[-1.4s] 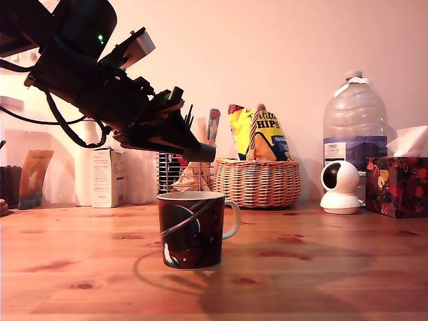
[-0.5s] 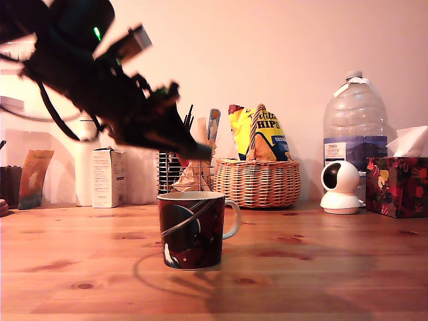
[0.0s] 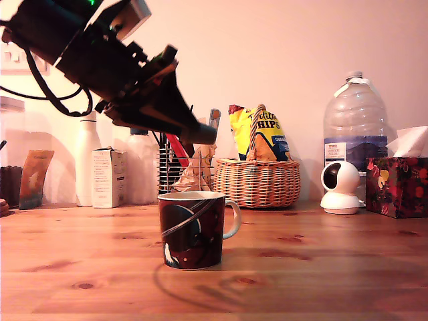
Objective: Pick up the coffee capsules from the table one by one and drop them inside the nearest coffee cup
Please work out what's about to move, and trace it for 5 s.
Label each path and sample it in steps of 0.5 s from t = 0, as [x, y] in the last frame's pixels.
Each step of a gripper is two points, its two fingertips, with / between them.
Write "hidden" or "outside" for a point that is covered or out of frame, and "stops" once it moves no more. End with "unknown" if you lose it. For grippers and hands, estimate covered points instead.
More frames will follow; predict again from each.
dark grey coffee capsule: [200, 134] [195, 148] [191, 163] [187, 178] hidden hidden hidden hidden hidden hidden hidden
beige coffee capsule: hidden hidden hidden hidden hidden hidden hidden hidden [144, 289] [142, 266] [136, 244]
gripper: [186, 132]/[199, 127] [182, 155]/[196, 151] [173, 173]/[187, 170] [173, 174]/[187, 170] [165, 175]/[198, 167] [148, 125]/[167, 118] [119, 106]/[119, 106] [57, 138]/[58, 138] outside outside outside

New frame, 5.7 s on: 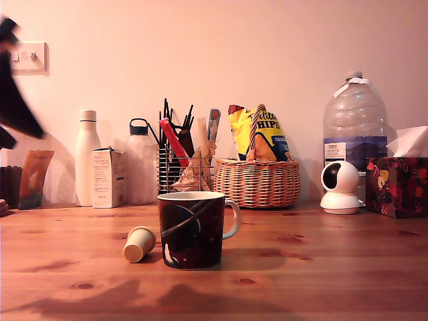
beige coffee capsule: [139, 244] [130, 244] [136, 244] [131, 244] [134, 244] [134, 244] [129, 244] [125, 244] [122, 245] [123, 224] [130, 171]
gripper: [15, 143]/[40, 134] [38, 155]/[81, 141] [30, 175]/[74, 164] [54, 199]/[96, 191] [63, 230]/[106, 225] [90, 238]/[132, 233] [111, 244]/[151, 239] [115, 250]/[156, 247] [125, 253]/[142, 252] [120, 227]/[134, 227] [141, 168]/[154, 164]

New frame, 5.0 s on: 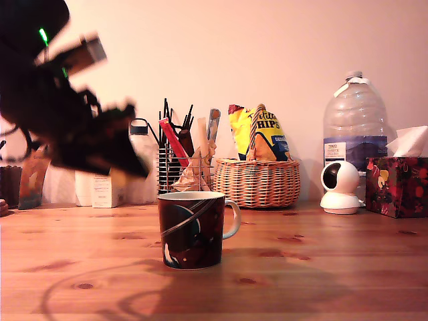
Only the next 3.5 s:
beige coffee capsule: [130, 171] [161, 135] [175, 134] [180, 158] [184, 179] [184, 188] hidden hidden
gripper: [141, 168]/[154, 164] [161, 148]/[173, 142] [176, 145]/[188, 139] [189, 179]/[202, 176] [185, 188]/[198, 186] [177, 192]/[203, 186] [174, 139]/[183, 136] [117, 137]/[118, 137]

